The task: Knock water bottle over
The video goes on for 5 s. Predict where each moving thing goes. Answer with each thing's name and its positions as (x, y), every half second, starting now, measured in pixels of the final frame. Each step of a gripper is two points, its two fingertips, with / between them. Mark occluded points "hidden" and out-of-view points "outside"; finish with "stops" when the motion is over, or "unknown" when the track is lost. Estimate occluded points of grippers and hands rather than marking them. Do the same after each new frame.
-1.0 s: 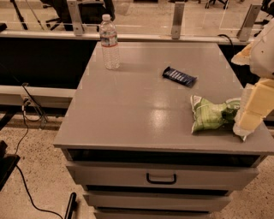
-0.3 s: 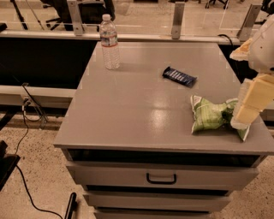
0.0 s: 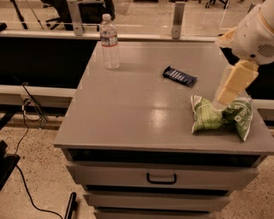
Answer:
clear plastic water bottle: (110, 43) (110, 43) (110, 43) (110, 43) (110, 43) (110, 43) (110, 43) (110, 43) (110, 43) (115, 42) (125, 39)
robot gripper with yellow fingers: (218, 106)/(216, 43) (189, 84)/(195, 25) (177, 76)/(186, 19) (163, 66)/(173, 15) (144, 56)/(157, 11) (123, 47)/(139, 8) (102, 38)/(122, 5) (100, 37)/(114, 14) (98, 37)/(107, 23) (104, 35)/(109, 26) (113, 32)/(117, 24)

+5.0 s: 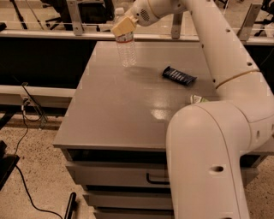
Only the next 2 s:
clear plastic water bottle: (125, 39) (133, 47) (141, 56) (149, 64) (155, 72)
robot gripper with yellow fingers: (113, 32)/(117, 24) (121, 42)/(123, 33) (129, 54)/(130, 44) (134, 63)/(136, 53) (138, 72)/(140, 61)

